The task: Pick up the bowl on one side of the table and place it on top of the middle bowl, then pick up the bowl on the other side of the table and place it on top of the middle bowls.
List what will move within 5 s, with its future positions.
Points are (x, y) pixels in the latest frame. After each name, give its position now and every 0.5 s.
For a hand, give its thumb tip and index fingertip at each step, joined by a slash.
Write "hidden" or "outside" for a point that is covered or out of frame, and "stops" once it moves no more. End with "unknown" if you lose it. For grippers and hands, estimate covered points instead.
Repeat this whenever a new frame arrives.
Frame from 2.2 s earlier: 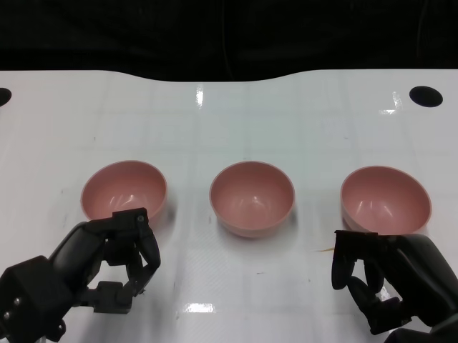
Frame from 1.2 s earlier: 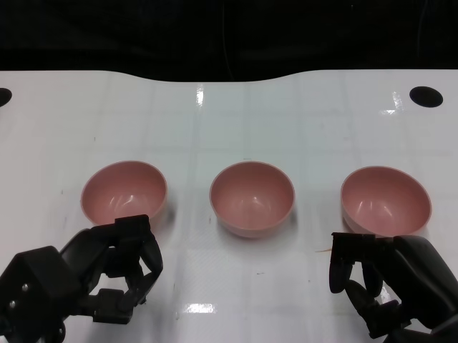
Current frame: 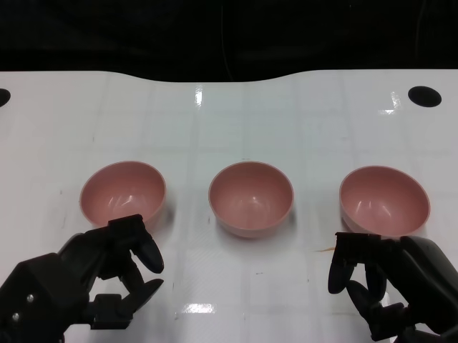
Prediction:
pink bowl: (386, 205) (386, 205) (386, 205) (386, 205) (386, 205) (386, 205) (387, 205) (390, 203) (390, 194) (373, 174) (333, 157)
left robot hand: (162, 280)/(160, 272) (160, 281)/(158, 273) (157, 282)/(157, 275) (156, 284)/(157, 279) (156, 289)/(158, 287) (156, 292)/(160, 292) (157, 292)/(162, 293) (158, 294)/(163, 295) stops
right robot hand: (348, 282)/(333, 292) (349, 273)/(332, 255) (350, 263)/(330, 219) (353, 258)/(334, 194) (361, 258)/(347, 187) (367, 261)/(356, 186) (372, 263)/(361, 191) (374, 255)/(363, 201) (370, 239)/(363, 208) (357, 220)/(355, 192) (327, 206)/(324, 175)

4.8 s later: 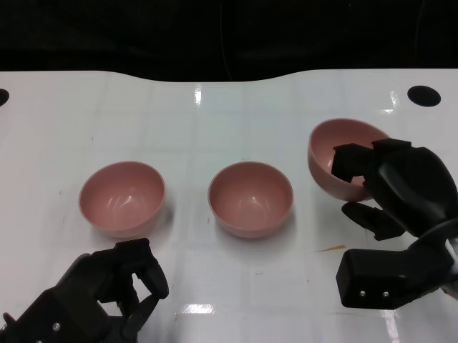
pink bowl: (353, 159) (304, 154) (274, 160) (261, 169) (259, 176) (257, 182) (256, 188) stops
left robot hand: (157, 295)/(164, 297) (159, 296)/(165, 298) (159, 296)/(167, 299) (161, 297)/(169, 300) (164, 298)/(172, 301) (167, 299)/(177, 302) (170, 299)/(182, 303) (161, 301)/(172, 304) (162, 295)/(165, 295) (165, 282)/(166, 280) (159, 276)/(164, 262)
right robot hand: (342, 208)/(340, 178) (305, 202)/(299, 169) (275, 208)/(267, 177) (262, 217)/(252, 187) (261, 225)/(246, 189) (259, 233)/(238, 187) (257, 240)/(230, 184) (253, 238)/(225, 175) (262, 241)/(235, 171) (283, 241)/(259, 190) (306, 249)/(287, 222)

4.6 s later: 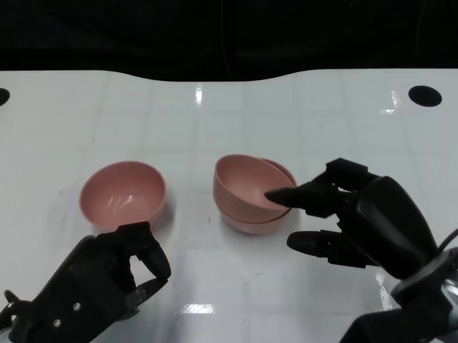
pink bowl: (124, 199) (124, 199) (124, 199) (124, 199) (124, 199) (124, 199) (125, 197) (127, 194) (124, 167) (157, 134) (228, 146)
left robot hand: (166, 279)/(166, 277) (157, 276)/(164, 259) (147, 272)/(162, 240) (137, 260)/(157, 211) (129, 245)/(150, 183) (128, 247)/(148, 189) (127, 247)/(147, 203) (134, 237)/(148, 212) (136, 212)/(148, 186) (155, 173)/(164, 150) (184, 152)/(192, 140)
right robot hand: (288, 241)/(265, 194) (311, 251)/(292, 228) (333, 261)/(319, 263) (347, 266)/(336, 282) (348, 266)/(336, 281) (347, 267)/(335, 282) (345, 268)/(334, 283) (344, 270)/(333, 285) (344, 270)/(332, 285) (343, 270)/(331, 286) (339, 272)/(327, 287)

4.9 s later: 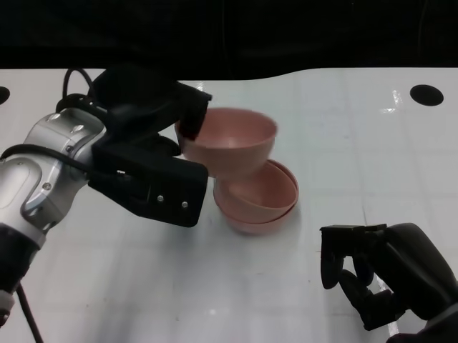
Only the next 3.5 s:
pink bowl: (226, 143) (237, 157) (248, 171) (258, 183) (265, 188) stops
left robot hand: (181, 150)/(188, 138) (195, 161)/(207, 150) (209, 171)/(225, 162) (220, 184)/(244, 173) (221, 206)/(261, 170) (217, 213)/(261, 154) (190, 216)/(226, 176) (163, 218)/(191, 198)
right robot hand: (340, 272)/(328, 287) (337, 273)/(325, 288) (334, 274)/(322, 289) (332, 275)/(320, 290) stops

